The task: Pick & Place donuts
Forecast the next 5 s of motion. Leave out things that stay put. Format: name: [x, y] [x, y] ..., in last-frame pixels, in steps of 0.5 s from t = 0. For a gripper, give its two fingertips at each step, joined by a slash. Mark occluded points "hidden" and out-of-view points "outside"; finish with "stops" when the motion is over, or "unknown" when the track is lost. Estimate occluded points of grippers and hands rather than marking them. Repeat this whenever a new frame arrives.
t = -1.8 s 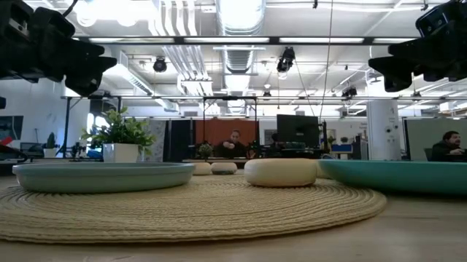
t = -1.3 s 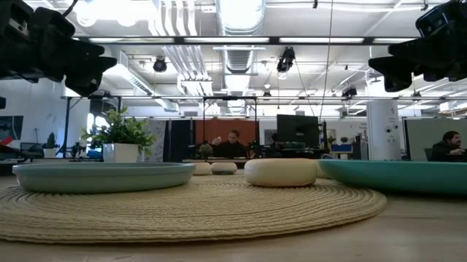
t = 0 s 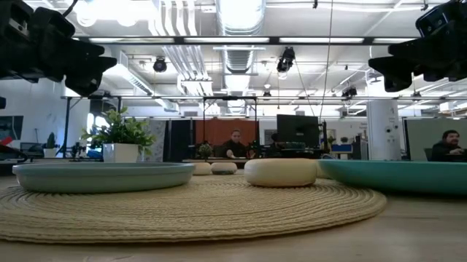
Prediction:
robot's right gripper: [387, 53]/[370, 65] [387, 53]/[370, 65] [387, 53]/[370, 65] [387, 53]/[370, 65] [387, 53]/[370, 65] [384, 46]/[373, 71] [364, 31]/[358, 53] [341, 80]/[346, 100] [375, 122]/[395, 122] [385, 156]/[401, 151] [386, 168]/[396, 163]

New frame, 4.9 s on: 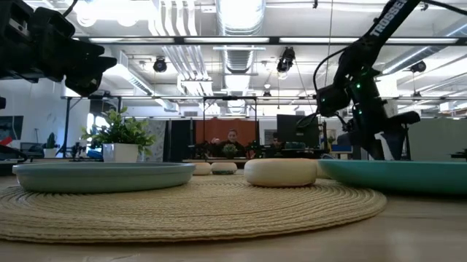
red frosted donut: hidden hidden [332, 111] [309, 80] [268, 53] [227, 31] hidden hidden hidden hidden hidden
robot's left gripper: [112, 68]/[104, 60] [112, 68]/[104, 60] [112, 68]/[104, 60] [114, 67]/[105, 58] [115, 19]/[109, 5] [123, 38]/[119, 25] [151, 25]/[148, 11] [174, 5]/outside outside outside outside
robot's right gripper: [385, 167]/[397, 162] [392, 169]/[394, 168] [326, 114]/[326, 114] [304, 67]/[304, 67] [269, 51]/[269, 51] [227, 25]/[227, 25] [203, 5]/[203, 5] outside outside outside outside

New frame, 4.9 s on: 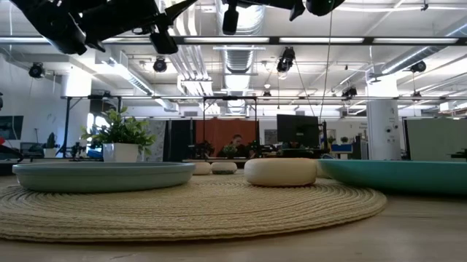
red frosted donut: hidden hidden hidden [148, 74] [80, 139] [56, 169] [69, 172] stops
robot's left gripper: outside outside outside [149, 76]/[149, 75] [71, 143]/[71, 143] [60, 173]/[60, 173] [69, 174]/[68, 164] [135, 121]/[138, 118] [155, 145]/[161, 143] [158, 162]/[164, 159] [157, 170]/[160, 169]
robot's right gripper: outside outside outside [253, 23]/[263, 42] [248, 42]/[259, 60] [245, 47]/[256, 65] stops

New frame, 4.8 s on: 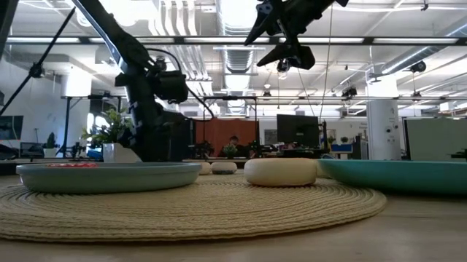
yellow frosted donut: hidden [174, 140] [187, 90] [200, 39] [216, 21] [220, 28] [216, 48] [211, 71] [186, 103] [137, 142] [123, 151]
robot's left gripper: [155, 172]/[161, 169] [174, 139]/[174, 139] [195, 37]/[195, 37] [202, 35]/[202, 35] [218, 30]/[218, 30] [220, 37]/[220, 37] [225, 58]/[227, 46] [185, 38]/[188, 27] outside outside outside
robot's right gripper: [246, 47]/[257, 65] [242, 40]/[251, 58] outside [222, 14]/[216, 15] [222, 16]/[214, 17] [225, 24]/[220, 25] [232, 33]/[232, 33] [233, 52]/[233, 52] [188, 99]/[188, 100] [132, 129]/[132, 129] [127, 144]/[131, 150]

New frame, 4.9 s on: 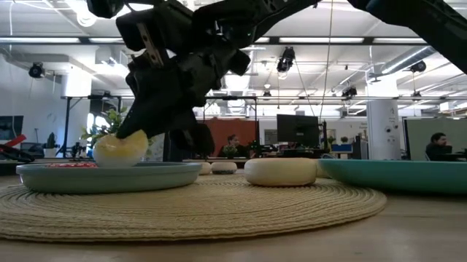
red frosted donut: [71, 173] [71, 173] [71, 173] [71, 173] [68, 173] [64, 173] [63, 173] stops
yellow frosted donut: [120, 149] [132, 160] [138, 163] [143, 169] [140, 172] [134, 172] [133, 172] stops
grey-green plate: [109, 178] [109, 178] [109, 178] [109, 178] [106, 178] [103, 178] stops
robot's left gripper: outside outside outside outside outside outside outside [134, 6]/outside [137, 11]/outside stops
robot's right gripper: [125, 139]/[127, 141] [125, 148]/[140, 164] [144, 150]/[154, 168] [171, 154]/[175, 168] [159, 155]/[165, 161] [148, 152]/[153, 160] [192, 125]/[195, 127] [229, 153]/[233, 154] [229, 166]/[234, 168] [216, 158]/[221, 162] [214, 168]/[217, 170]

